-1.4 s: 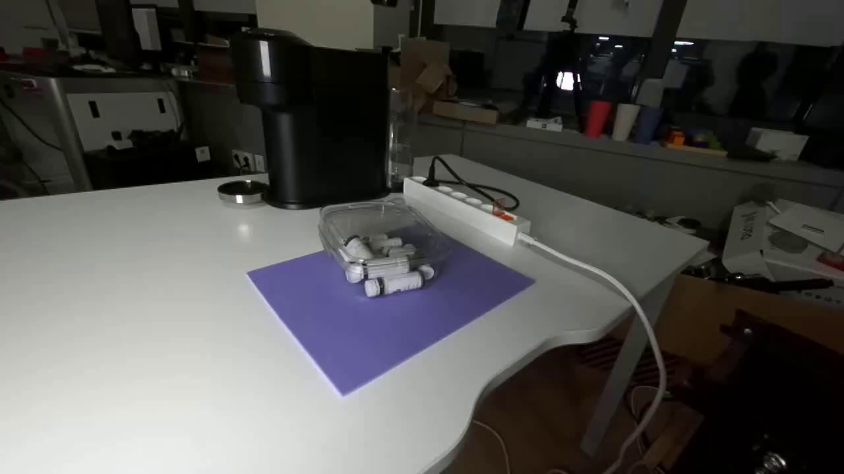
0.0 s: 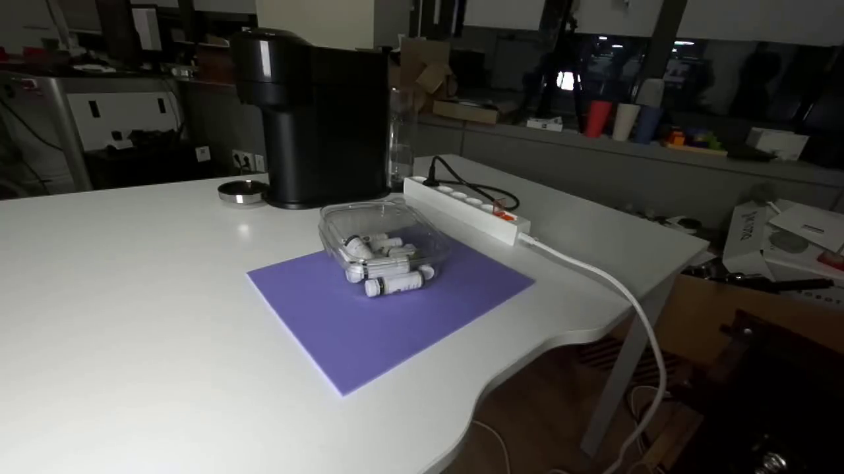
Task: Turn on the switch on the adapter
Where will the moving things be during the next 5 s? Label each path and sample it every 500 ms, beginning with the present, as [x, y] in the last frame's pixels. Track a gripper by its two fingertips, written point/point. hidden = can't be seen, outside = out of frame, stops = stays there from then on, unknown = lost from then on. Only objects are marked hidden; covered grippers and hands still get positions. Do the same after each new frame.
robot gripper: outside outside [518, 87]/[587, 95] [532, 119]/[588, 123] [523, 137]/[558, 136] [528, 148]/[544, 145] [541, 154]/[543, 153] [532, 165]/[535, 164] [521, 186]/[524, 185] [519, 199]/[522, 198] [518, 205]/[520, 204]

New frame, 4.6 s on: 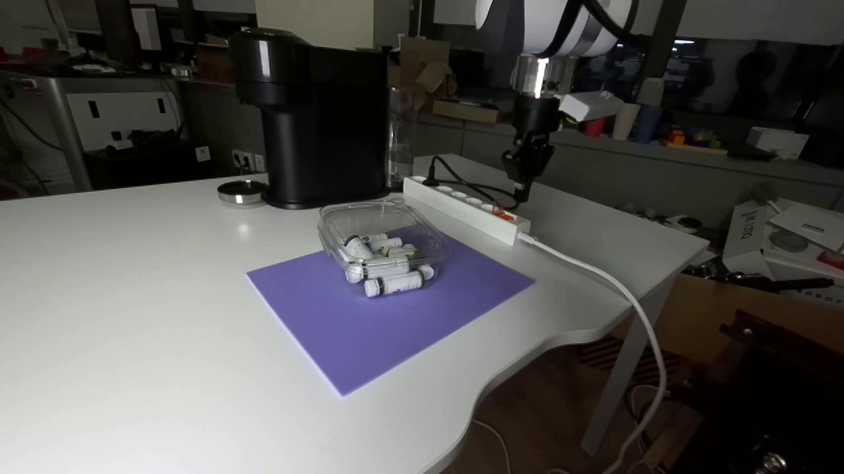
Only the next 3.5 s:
robot gripper: [520, 201]/[522, 200] [517, 206]/[520, 205] [502, 209]/[505, 208] stops

